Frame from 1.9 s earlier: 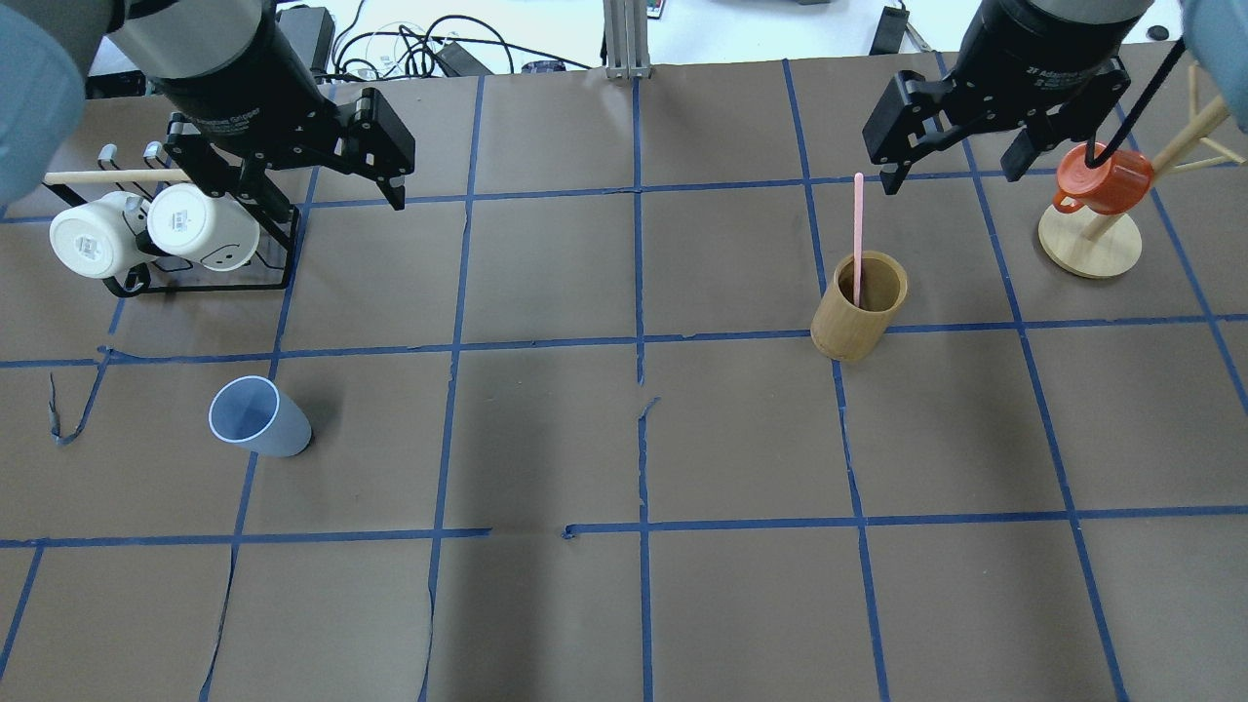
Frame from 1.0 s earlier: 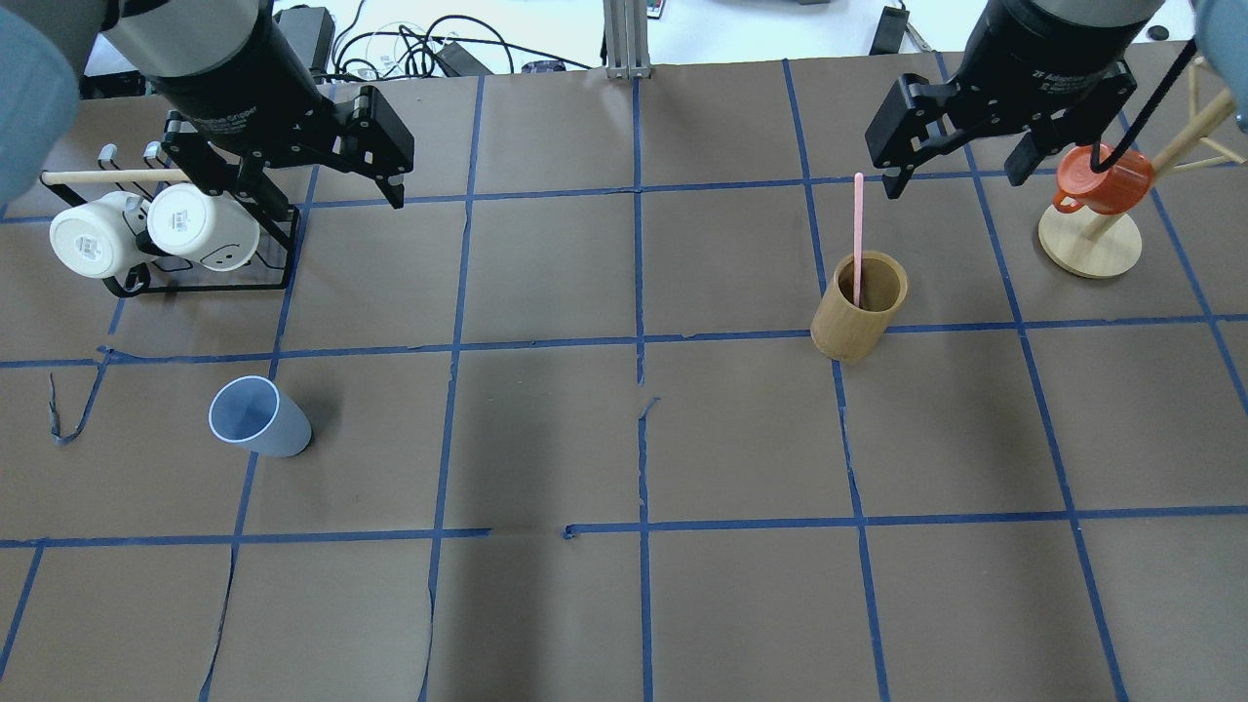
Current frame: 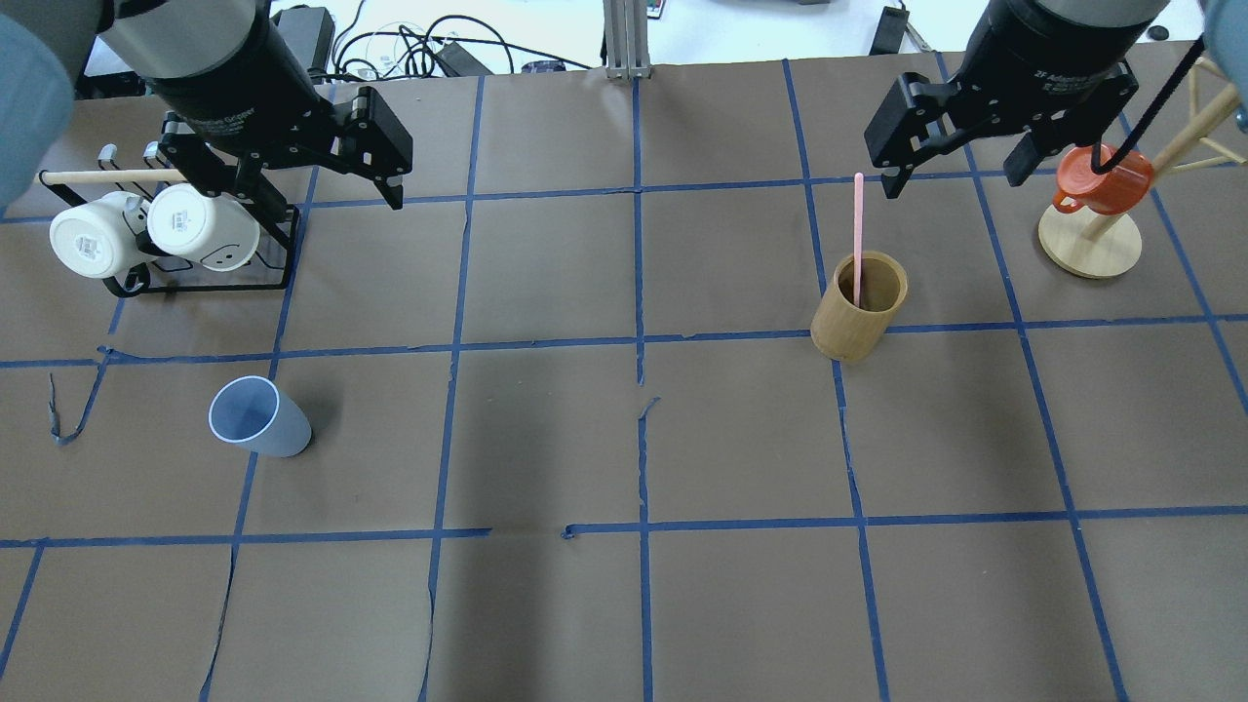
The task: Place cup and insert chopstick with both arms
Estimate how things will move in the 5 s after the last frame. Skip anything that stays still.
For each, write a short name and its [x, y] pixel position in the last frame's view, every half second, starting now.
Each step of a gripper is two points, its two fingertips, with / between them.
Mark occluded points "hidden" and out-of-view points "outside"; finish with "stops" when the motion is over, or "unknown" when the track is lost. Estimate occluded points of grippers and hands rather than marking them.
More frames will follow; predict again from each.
light blue cup: [259, 417] [259, 417] [259, 417] [259, 417] [259, 417] [259, 417] [260, 421] [272, 414] [376, 374] [479, 333] [567, 295]
robot's left gripper: [288, 215]/[394, 200] [289, 215]/[394, 200] [288, 215]/[394, 201] [293, 251]/[394, 240] [280, 329]/[363, 326] [253, 396]/[330, 395] [273, 428]/[326, 428] [290, 411]/[294, 411] [333, 361]/[337, 360] [487, 316]/[491, 314] [601, 265]/[604, 263]
robot's right gripper: [891, 187]/[1003, 178] [891, 188]/[1003, 179] [891, 191]/[1002, 182] [890, 192]/[1002, 183] [891, 184]/[1003, 175] [868, 137]/[970, 129] [840, 183]/[926, 175] [826, 204]/[906, 196] [820, 228]/[896, 220] [823, 234]/[888, 227] [826, 231]/[882, 224]

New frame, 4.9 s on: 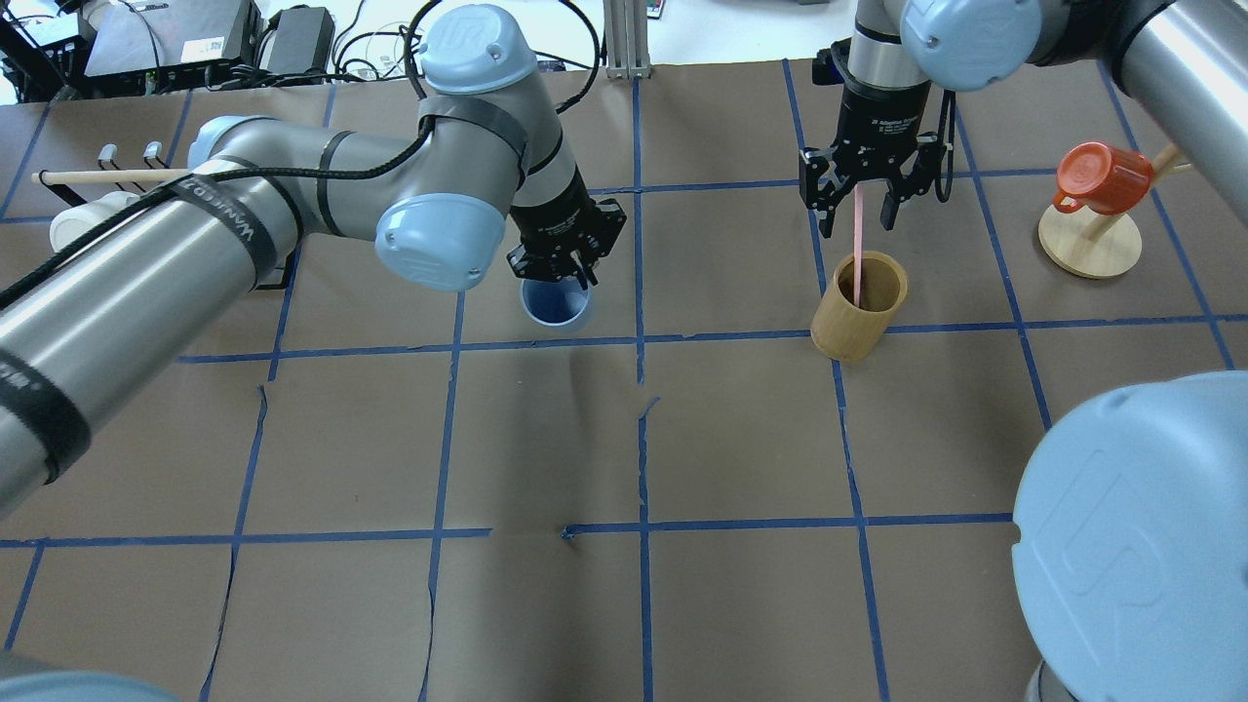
light blue cup: [556, 298] [594, 287] [631, 276] [648, 265] stops
pink chopstick: [858, 252] [858, 252] [858, 252] [859, 254] [864, 239] [844, 222] [759, 199] [675, 176] [652, 187] [647, 215] [646, 233]
robot's left gripper: [580, 280]/[583, 278] [636, 250]/[639, 248] [645, 256]/[658, 250] [583, 220]/[649, 192] [488, 203]/[573, 190] [409, 247]/[506, 245] [311, 211]/[411, 208] stops
robot's right gripper: [826, 234]/[883, 227] [828, 224]/[880, 219] [843, 225]/[866, 222] [855, 217]/[862, 216] [867, 187]/[875, 186] [870, 106]/[879, 105] [771, 67]/[780, 67] [670, 105]/[679, 105] [650, 144]/[658, 143] [649, 178]/[657, 178] [644, 195]/[654, 194]

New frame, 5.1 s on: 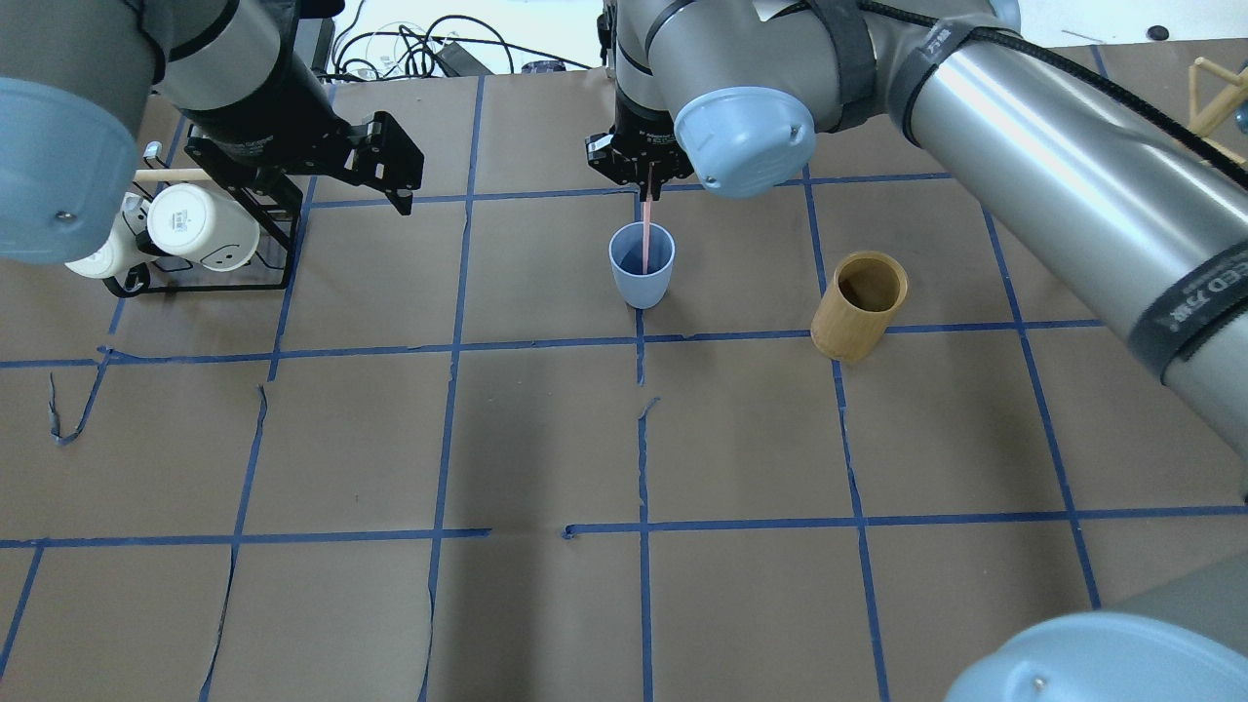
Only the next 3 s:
robot's right gripper: [641, 196]/[657, 195] [659, 130]/[735, 128] [797, 141]/[879, 134] [817, 201]/[903, 191] [818, 206]/[912, 190] stops

